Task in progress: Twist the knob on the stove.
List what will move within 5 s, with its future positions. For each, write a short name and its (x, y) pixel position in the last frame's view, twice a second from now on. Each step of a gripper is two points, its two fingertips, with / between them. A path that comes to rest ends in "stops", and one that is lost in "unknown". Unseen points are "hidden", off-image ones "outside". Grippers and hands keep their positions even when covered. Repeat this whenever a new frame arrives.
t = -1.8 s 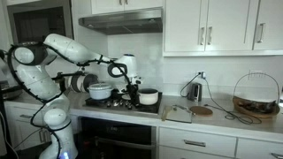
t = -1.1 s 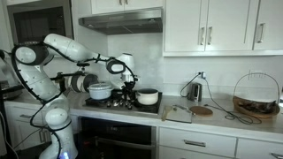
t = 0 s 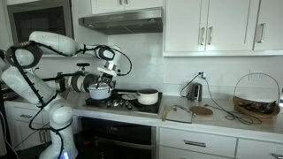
gripper: (108, 93)/(98, 89) (108, 93)/(97, 89) (107, 92)/(96, 89) (105, 90)/(95, 88) (107, 89)/(99, 89) (112, 90)/(105, 92) (116, 93)/(110, 95) (117, 95)/(112, 97) (118, 97)/(113, 99) (118, 99)/(114, 101) (118, 99)/(115, 101)

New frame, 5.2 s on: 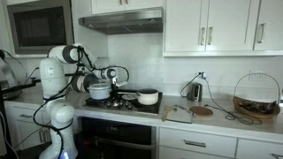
gripper: (118, 99)/(115, 101) (118, 100)/(115, 102) (117, 101)/(116, 102) (117, 101)/(116, 102) (114, 100)/(112, 100) (103, 99)/(101, 99) (104, 96)/(102, 96) (105, 95)/(103, 95) (108, 93)/(102, 92) (98, 90)/(90, 89) (101, 89)/(93, 86)

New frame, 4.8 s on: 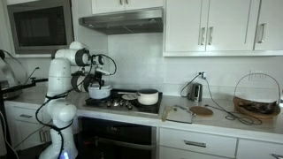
gripper: (100, 89)/(91, 87) (103, 87)/(95, 85) (109, 87)/(101, 84) (117, 87)/(109, 86) (118, 89)/(110, 89) (114, 92)/(106, 93) (114, 94)/(106, 96) (116, 94)/(108, 97) (119, 96)/(111, 99) (120, 97)/(112, 100) (121, 98)/(113, 101)

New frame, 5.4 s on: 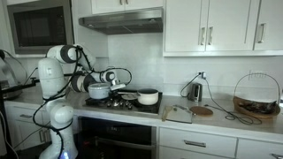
gripper: (121, 99)/(113, 102) (120, 100)/(114, 102) (117, 101)/(115, 102) (117, 101)/(115, 101) (117, 101)/(115, 101) (116, 101)/(115, 101) (114, 99)/(110, 99) (113, 92)/(106, 93) (114, 89)/(107, 91) (116, 86)/(110, 87) (117, 83)/(110, 85)

